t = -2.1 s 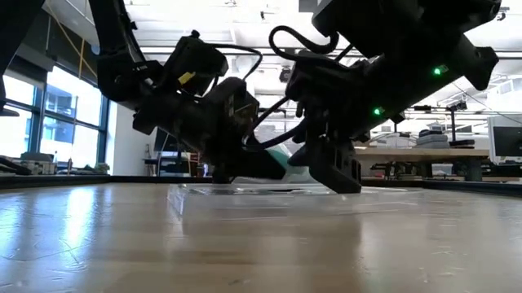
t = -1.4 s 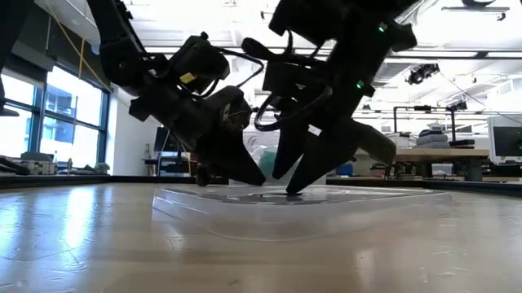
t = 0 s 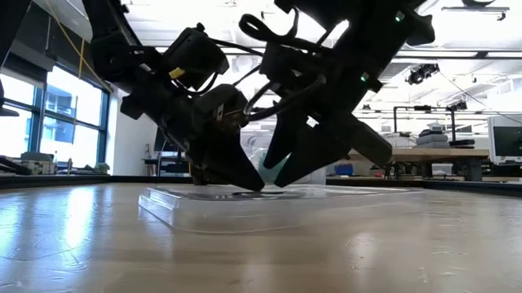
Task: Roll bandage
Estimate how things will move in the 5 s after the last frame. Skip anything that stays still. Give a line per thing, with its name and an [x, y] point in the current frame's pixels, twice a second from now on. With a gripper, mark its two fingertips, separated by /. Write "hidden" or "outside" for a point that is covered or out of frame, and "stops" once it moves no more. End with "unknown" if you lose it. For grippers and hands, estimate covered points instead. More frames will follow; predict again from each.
clear plastic lid with black handle: [277, 207] [273, 203] [269, 199] [264, 198] [251, 199] [254, 200] [252, 201] [250, 201] [251, 201] [253, 201] [255, 200]
robot's left gripper: [258, 192]/[258, 192] [241, 177]/[241, 177] [230, 193]/[230, 193] [225, 195]/[225, 195] [225, 195]/[225, 195] [224, 196]/[224, 196] [221, 198]/[221, 198] [222, 196]/[222, 196] [222, 196]/[222, 196] [224, 193]/[224, 193] [227, 153]/[227, 153]
robot's right gripper: [276, 193]/[266, 176] [265, 187]/[255, 170] [260, 215]/[248, 196] [252, 207]/[243, 188] [246, 190]/[249, 172] [250, 184]/[252, 164] [282, 179]/[272, 167] [281, 192]/[270, 185] [248, 197]/[242, 182] [247, 198]/[242, 178] [254, 201]/[249, 181]

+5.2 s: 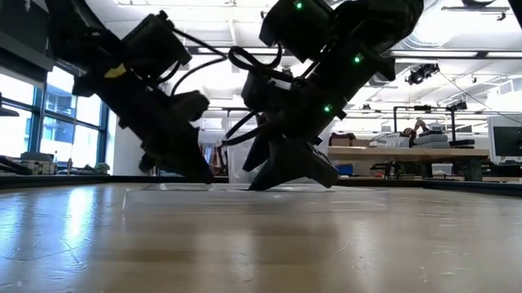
clear plastic lid with black handle: [256, 200] [272, 200] [271, 201] [273, 202] [271, 203] [268, 203] [272, 203] [270, 198] [252, 197] [230, 198] [223, 199]
robot's left gripper: [210, 184]/[210, 184] [210, 201]/[210, 201] [201, 204]/[201, 204] [202, 204]/[202, 204] [202, 204]/[202, 204] [201, 204]/[201, 204] [208, 200]/[208, 200] [222, 183]/[222, 183] [227, 177]/[227, 177] [232, 170]/[232, 170] [226, 178]/[226, 178]
robot's right gripper: [251, 199]/[245, 178] [256, 206]/[251, 188] [253, 196]/[253, 173] [253, 184]/[258, 162] [252, 190]/[257, 168] [248, 194]/[250, 171] [248, 189]/[251, 166] [247, 180]/[251, 157] [243, 178]/[247, 156] [241, 194]/[242, 172] [255, 197]/[242, 177]

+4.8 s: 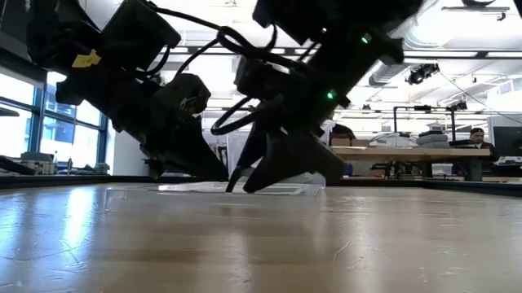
clear plastic lid with black handle: [217, 198] [233, 201] [232, 198] [230, 124] [238, 187] [222, 194] [223, 194] [229, 194] [229, 195] [221, 192] [210, 191]
robot's left gripper: [226, 178]/[226, 178] [225, 177]/[225, 177] [188, 123]/[188, 123] [135, 64]/[135, 64] [142, 73]/[142, 73] [148, 93]/[148, 93] [161, 153]/[161, 153] [167, 191]/[167, 191] [167, 191]/[167, 191] [164, 193]/[164, 193] [154, 186]/[154, 186]
robot's right gripper: [247, 199]/[240, 178] [266, 188]/[245, 170] [256, 186]/[254, 185] [254, 53]/[254, 53] [264, 74]/[264, 74] [227, 133]/[225, 133] [220, 171]/[211, 158] [223, 191]/[214, 175] [224, 202]/[218, 183] [216, 191]/[219, 173] [216, 176]/[225, 163]

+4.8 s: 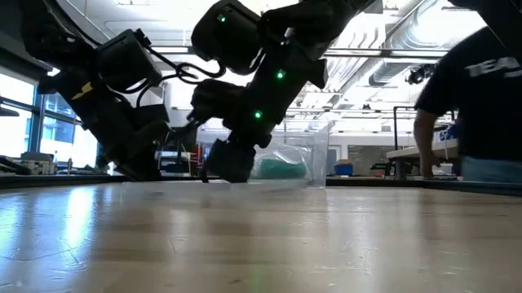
clear plastic lid with black handle: [214, 190] [206, 191] [210, 191] [216, 194] [217, 194] [217, 194] [214, 194] [206, 194] [202, 193] [200, 189] [202, 179]
robot's left gripper: [160, 191]/[160, 191] [155, 176]/[155, 176] [176, 177]/[176, 177] [188, 181]/[188, 181] [187, 183]/[187, 183] [187, 193]/[187, 193] [185, 195]/[185, 195] [185, 196]/[185, 196] [182, 195]/[182, 195] [184, 191]/[184, 191] [171, 159]/[172, 157]
robot's right gripper: [220, 178]/[228, 164] [213, 188]/[217, 174] [235, 194]/[228, 184] [219, 178]/[215, 169] [214, 199]/[205, 186] [210, 210]/[206, 194] [205, 202]/[206, 185] [210, 212]/[210, 206] [202, 191]/[202, 188] [203, 180]/[204, 176] [208, 170]/[208, 167]

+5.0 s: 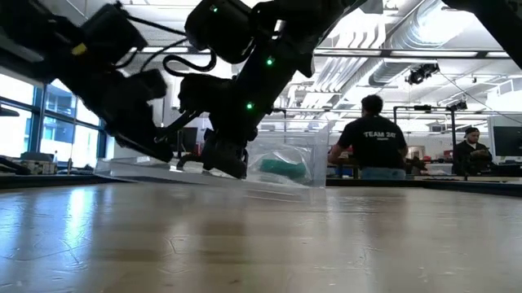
clear plastic lid with black handle: [202, 179] [197, 177] [192, 176] [187, 182] [188, 192] [195, 193] [221, 144] [270, 53] [279, 89] [279, 104] [279, 116]
robot's left gripper: [171, 159]/[172, 157] [177, 150]/[179, 142] [188, 163]/[190, 155] [189, 179]/[189, 177] [184, 184]/[184, 184] [185, 182]/[184, 182] [198, 98]/[190, 81] [165, 71]/[169, 59] [162, 99]/[168, 86] [167, 90]/[174, 75] [170, 99]/[178, 84]
robot's right gripper: [208, 170]/[208, 167] [201, 165]/[201, 162] [200, 165]/[200, 163] [192, 179]/[197, 171] [202, 170]/[206, 168] [190, 189]/[191, 188] [224, 171]/[224, 171] [265, 41]/[265, 41] [273, 89]/[273, 89] [272, 106]/[272, 106] [272, 118]/[272, 118]

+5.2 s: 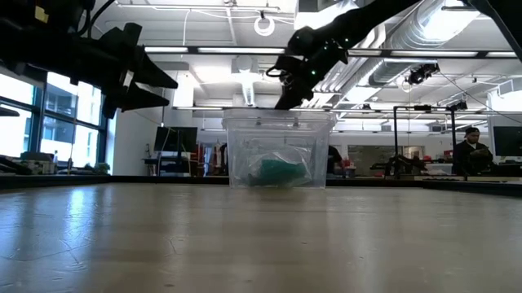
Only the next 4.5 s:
robot's left gripper: [170, 100]/[178, 85] [191, 84]/[200, 71] [232, 71]/[237, 66] [245, 119]/[246, 116] [235, 97]/[237, 96] [238, 128]/[239, 127] [235, 102]/[236, 101] [212, 60]/[212, 60] [152, 26]/[152, 26] [149, 71]/[149, 71]
robot's right gripper: [271, 118]/[271, 117] [272, 114]/[272, 112] [305, 100]/[305, 102] [311, 132]/[311, 133] [292, 92]/[293, 94] [262, 118]/[264, 119] [268, 117]/[268, 117] [284, 81]/[284, 81] [358, 53]/[358, 53] [389, 71]/[389, 71]

